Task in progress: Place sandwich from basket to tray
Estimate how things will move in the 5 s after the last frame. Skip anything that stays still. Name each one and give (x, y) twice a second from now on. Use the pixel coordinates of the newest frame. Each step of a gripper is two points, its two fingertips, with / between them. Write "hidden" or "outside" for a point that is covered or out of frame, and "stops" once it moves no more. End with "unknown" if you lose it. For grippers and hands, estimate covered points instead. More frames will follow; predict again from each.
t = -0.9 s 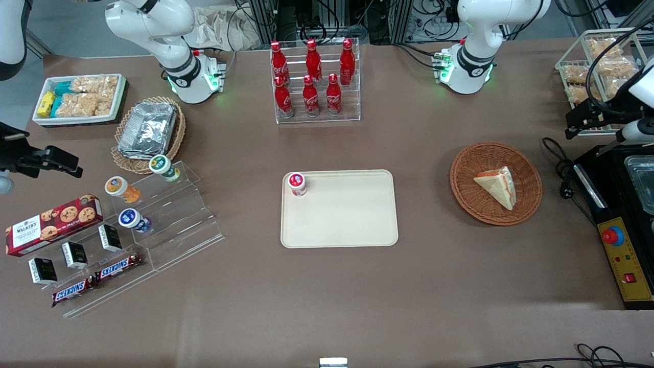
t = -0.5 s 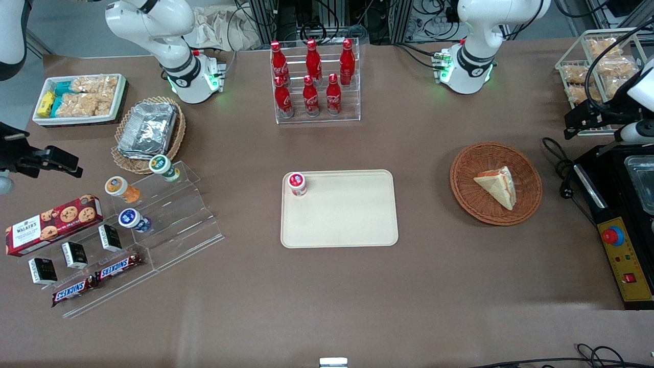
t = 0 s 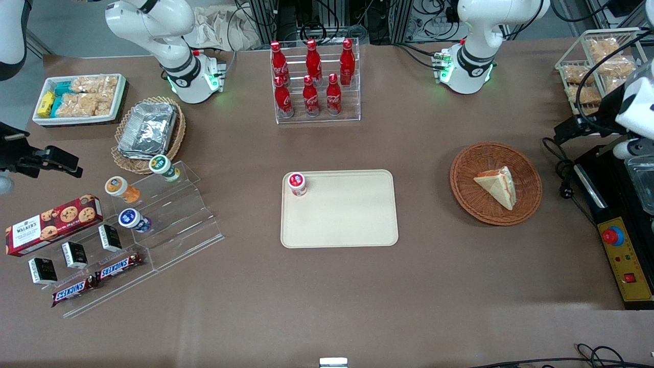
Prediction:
wrapped triangular sandwich: (498, 187) (498, 187) (498, 187) (498, 187) (498, 187) (505, 184) (524, 178) (543, 171) (504, 160) (427, 165) (382, 190)
gripper: (556, 143)/(596, 136) (527, 174)/(554, 159) (514, 189)/(534, 169) (506, 191)/(523, 172) (499, 188)/(516, 170) (495, 186)/(507, 174) (500, 185)/(506, 179) (532, 172)/(540, 168) (518, 144)/(529, 143) (419, 149)/(429, 149) (380, 178)/(388, 178)

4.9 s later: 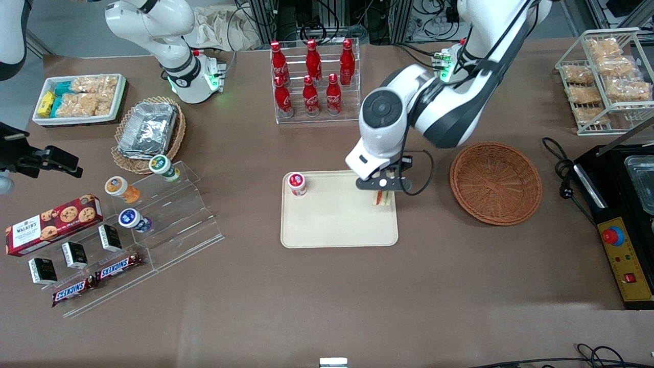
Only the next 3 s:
wrapped triangular sandwich: (382, 186) (381, 208) stops
gripper: (382, 173)/(391, 173) (378, 197)/(386, 197) (376, 202)/(383, 201) (373, 204)/(388, 204) (364, 211)/(393, 209) (415, 193)/(451, 186) (532, 146)/(576, 146)

